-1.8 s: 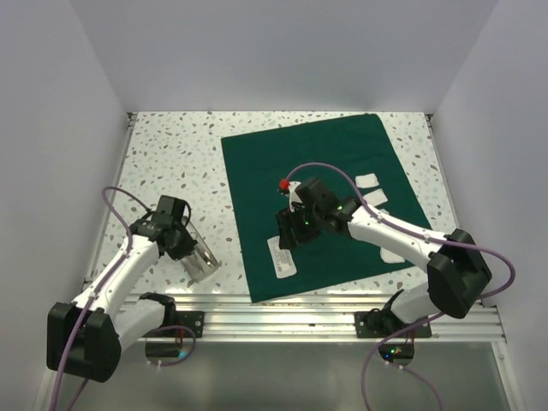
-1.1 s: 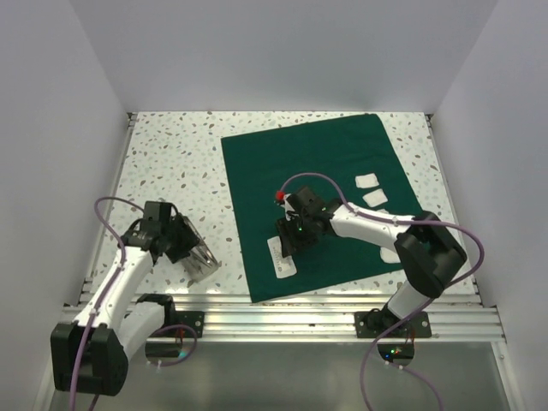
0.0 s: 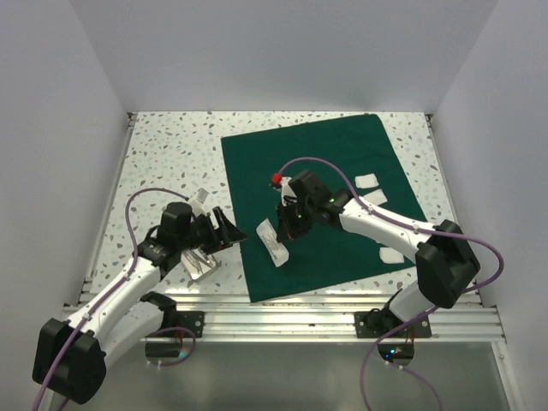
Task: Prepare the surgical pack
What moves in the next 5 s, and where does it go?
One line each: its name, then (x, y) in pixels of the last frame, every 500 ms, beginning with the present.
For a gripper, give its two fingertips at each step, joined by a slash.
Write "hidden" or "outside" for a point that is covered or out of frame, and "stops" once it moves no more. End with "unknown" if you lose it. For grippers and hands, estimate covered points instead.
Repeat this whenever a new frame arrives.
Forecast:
white printed packet: (272, 242) (264, 237) (261, 233) (260, 232) (255, 234) (252, 235) (220, 232) hidden (186, 245) (192, 254) (192, 252)
robot's left gripper: (233, 243)/(246, 236) (251, 243)/(263, 237) (258, 240)/(258, 240) (242, 246)/(256, 238) (247, 245)/(258, 242) (253, 236)/(257, 237) (235, 223)/(235, 223) (190, 252)/(190, 252) (188, 249)/(188, 249) (192, 241)/(192, 241) (188, 234)/(188, 234)
robot's right gripper: (278, 241)/(278, 241) (270, 236)/(270, 236) (267, 232)/(267, 232) (267, 230)/(267, 230) (263, 232)/(263, 232) (261, 234)/(261, 234) (266, 226)/(281, 222) (282, 226)/(300, 222) (286, 230)/(303, 226) stops

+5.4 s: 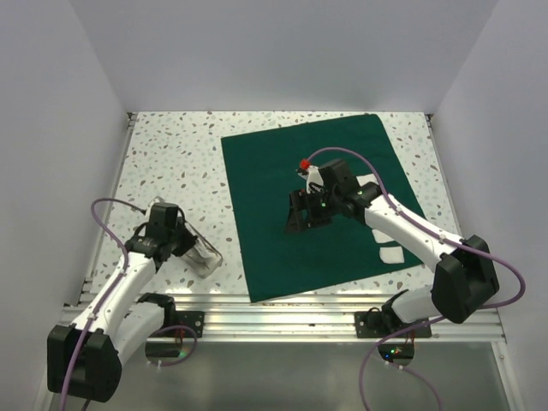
robot's left gripper: (196, 241)/(196, 241) (189, 254)/(204, 239) (183, 235)/(184, 234) (178, 239)/(178, 239) (177, 232)/(177, 232) (170, 237)/(180, 228) (174, 238)/(182, 231) (178, 235)/(180, 233) (182, 237)/(182, 237) (185, 241)/(185, 241) (188, 239)/(188, 239)

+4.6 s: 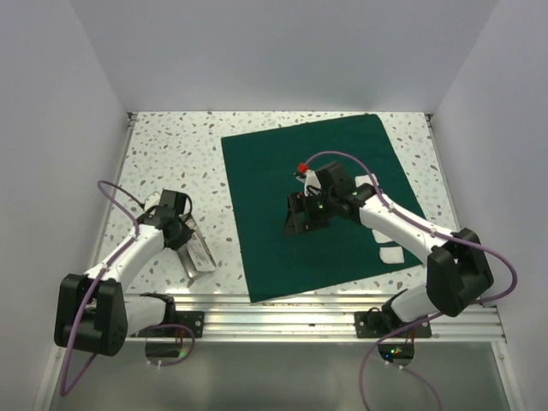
robot's left gripper: (185, 241)/(185, 241) (187, 242)/(189, 240) (179, 243)/(190, 233) (200, 252)/(200, 252) (199, 248)/(199, 248) (217, 229)/(228, 224) (243, 228)/(253, 225) (247, 227)/(258, 226) (252, 246)/(265, 249) (256, 238)/(269, 241) (255, 239)/(268, 242)
robot's right gripper: (283, 235)/(300, 232) (283, 235)/(300, 232) (283, 235)/(300, 232) (284, 235)/(302, 232) (304, 223)/(326, 222) (379, 224)/(398, 238) (388, 237)/(405, 252) (388, 239)/(405, 256) (388, 252)/(398, 264) (396, 257)/(403, 266) (396, 255)/(402, 263)

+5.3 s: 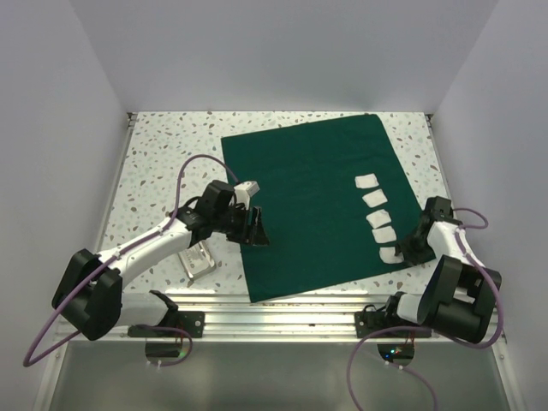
white gauze square: (391, 255) (391, 255) (400, 234) (382, 223) (378, 227) (381, 231) stops
robot's right gripper: (396, 256)/(402, 262) (399, 261)/(400, 261) (409, 234)/(409, 234) (389, 223)/(389, 223) (385, 228)/(385, 228) (390, 235)/(390, 235) (392, 239)/(392, 239) (392, 240)/(393, 241) (391, 240)/(396, 246) (391, 238)/(395, 242) (392, 237)/(393, 239)

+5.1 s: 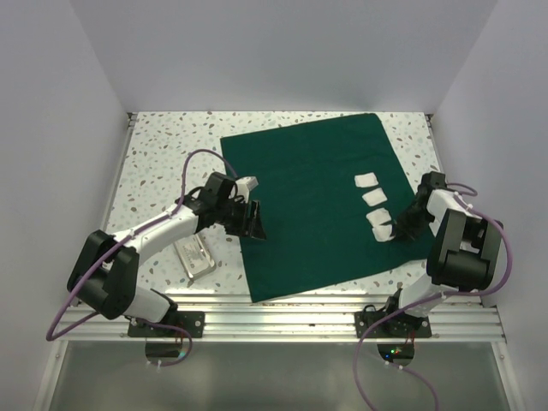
white gauze square: (384, 232) (385, 230) (384, 229) (383, 219) (381, 209) (373, 205) (372, 204) (372, 201) (369, 204) (371, 207) (375, 208)
white gauze square: (384, 233) (385, 231) (384, 230) (383, 220) (381, 210) (373, 205) (372, 204) (372, 202) (370, 205) (372, 208) (375, 209)
robot's right gripper: (392, 237)/(393, 238) (395, 232)/(397, 234) (395, 234)/(395, 234) (400, 227)/(400, 227) (390, 204)/(390, 204) (382, 203)/(382, 203) (380, 200)/(380, 200) (380, 196)/(380, 196) (377, 197)/(377, 197) (380, 205)/(380, 205) (384, 208)/(384, 208)

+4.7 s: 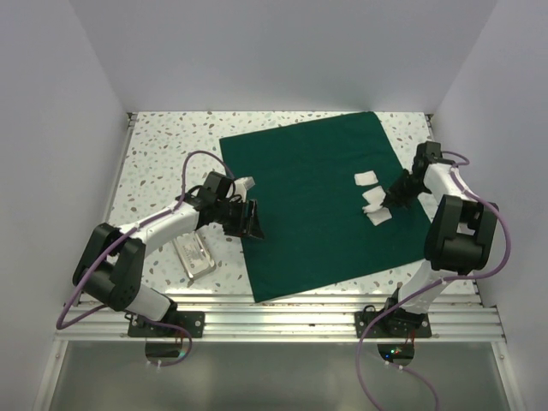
robot's right gripper: (382, 206)/(382, 206) (385, 209)/(385, 209) (387, 212)/(387, 212) (386, 215)/(386, 215) (386, 217)/(386, 217) (387, 217)/(387, 217) (386, 216)/(393, 221) (386, 212)/(392, 217) stops

